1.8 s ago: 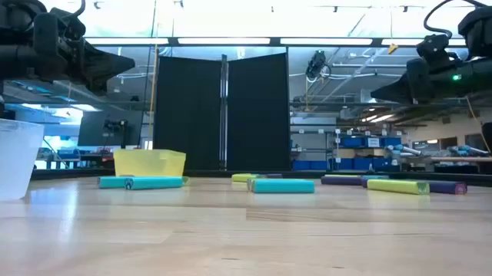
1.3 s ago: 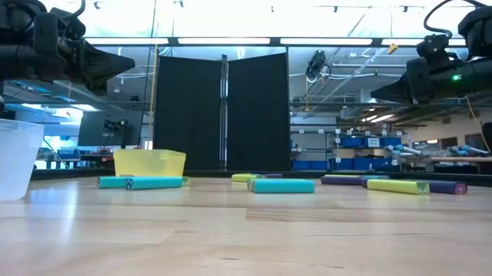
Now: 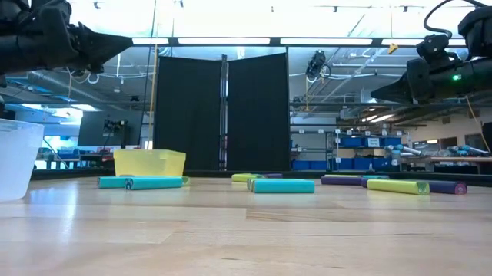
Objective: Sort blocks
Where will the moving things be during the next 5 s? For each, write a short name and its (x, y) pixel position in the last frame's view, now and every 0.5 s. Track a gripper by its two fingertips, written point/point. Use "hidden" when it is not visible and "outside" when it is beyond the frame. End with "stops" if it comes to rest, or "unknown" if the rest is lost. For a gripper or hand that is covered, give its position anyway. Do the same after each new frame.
robot's left gripper: (133, 43)/(133, 43) (136, 42)/(136, 42) (154, 77)/(154, 76) (131, 116)/(131, 116) (111, 153)/(112, 150) (115, 159)/(116, 153) (109, 179)/(111, 177) (108, 179)/(111, 178) (110, 178)/(114, 178) (109, 180)/(113, 180) (106, 188)/(111, 191)

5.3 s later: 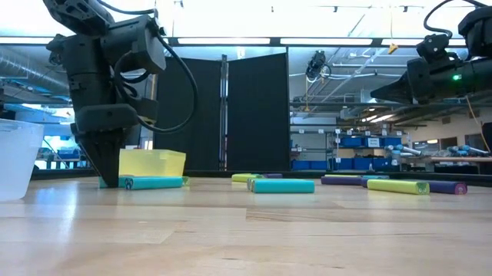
teal block: (127, 182) (145, 156) (238, 107) (291, 92) (316, 88) (319, 79) (324, 58) (328, 39) (329, 36) (330, 32) hidden
robot's left gripper: (107, 188)/(109, 189) (131, 159)/(133, 158) (230, 118)/(233, 111) (286, 111)/(287, 103) (310, 105)/(311, 98) (316, 90)/(318, 84) (324, 64)/(326, 56) (328, 50)/(329, 42) (328, 51)/(329, 43) (323, 64)/(327, 51) (319, 65)/(323, 54)
robot's right gripper: (370, 95)/(371, 96) (370, 95)/(371, 96) (370, 95)/(371, 96) (370, 87)/(370, 88) (377, 34)/(376, 36) (365, 53)/(362, 59) (345, 22)/(339, 45) (328, 15)/(325, 38) (318, 17)/(317, 26) (321, 11)/(320, 20) (367, 29)/(365, 40)

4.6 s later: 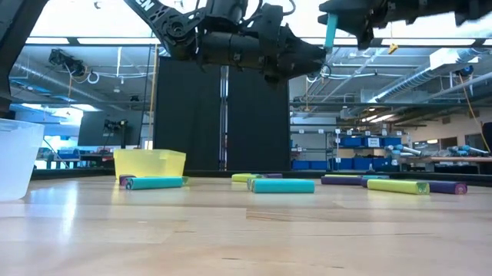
robot's left gripper: (320, 64)/(325, 52) (319, 65)/(323, 54) (319, 59)/(323, 48) (319, 58)/(323, 48) (319, 60)/(323, 49) (318, 65)/(322, 55) (306, 56)/(307, 51) (291, 71)/(291, 70) (280, 77)/(280, 76) (233, 78)/(232, 77) (223, 97)/(222, 94)
robot's right gripper: (319, 9)/(318, 18) (394, 37)/(393, 49) outside outside outside outside outside (379, 120)/(378, 120) (346, 132)/(345, 133) (339, 151)/(341, 152) (346, 174)/(351, 173)

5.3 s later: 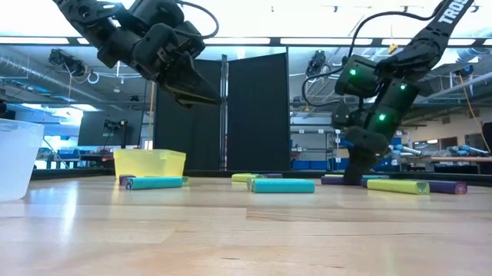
purple block: (343, 181) (326, 160) (314, 142) (305, 127) (297, 111) (294, 106) (294, 103) (271, 94) (207, 115) (171, 136) (155, 151)
robot's left gripper: (220, 103)/(218, 97) (223, 98)/(223, 89) (244, 106)/(248, 93) (263, 113)/(270, 87) (278, 111)/(285, 86) (280, 104)/(283, 91) (280, 101)/(282, 93) (257, 91)/(258, 86) (197, 109)/(200, 107) (162, 132)/(166, 130) (152, 148)/(156, 146)
robot's right gripper: (345, 186)/(348, 184) (336, 171)/(338, 171) (300, 120)/(301, 121) (296, 109)/(296, 111) (296, 109)/(296, 111) (296, 109)/(296, 111) (295, 108)/(297, 111) (305, 97)/(310, 98) (312, 105)/(316, 105) (313, 108)/(317, 109) (313, 109)/(317, 109)

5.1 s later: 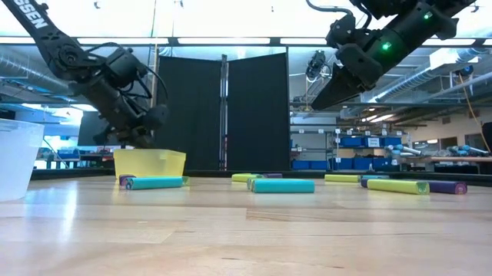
yellow block: (343, 178) (343, 178) (343, 178) (343, 178) (343, 178) (343, 178) (341, 177) (338, 177) (296, 136) (244, 86) (233, 67)
robot's left gripper: (151, 151)/(155, 150) (149, 155)/(156, 154) (157, 139)/(164, 138) (183, 114)/(186, 111) (195, 101)/(196, 96) (202, 102)/(202, 96) (200, 104)/(200, 97) (203, 99)/(202, 92) (204, 102)/(204, 95) (218, 97)/(220, 88) (238, 87)/(241, 72)
robot's right gripper: (313, 109)/(317, 109) (313, 109)/(317, 109) (313, 109)/(317, 109) (309, 109)/(312, 112) (330, 141)/(336, 143) (324, 161)/(332, 161) (331, 182)/(338, 180) (328, 180)/(330, 181) (281, 131)/(283, 133) (234, 77)/(236, 81) (225, 53)/(226, 59)

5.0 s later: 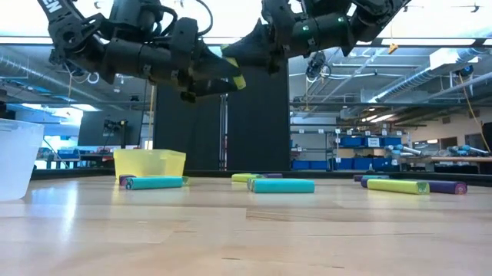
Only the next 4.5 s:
yellow block: (233, 67) (231, 61) (227, 62) (187, 63) (73, 46) (6, 86) (3, 119) (4, 129) hidden hidden
robot's left gripper: (238, 87)/(241, 72) (243, 73)/(244, 63) (239, 77)/(240, 72) (201, 75)/(198, 69) (55, 73)/(39, 62) outside outside outside outside outside
robot's right gripper: (225, 53)/(226, 59) (223, 46)/(224, 52) (228, 57)/(232, 67) (267, 92)/(269, 95) (276, 111)/(276, 111) (275, 110)/(275, 110) (273, 108)/(274, 108) (273, 107)/(273, 108) (272, 107)/(272, 107) (270, 103)/(270, 103)

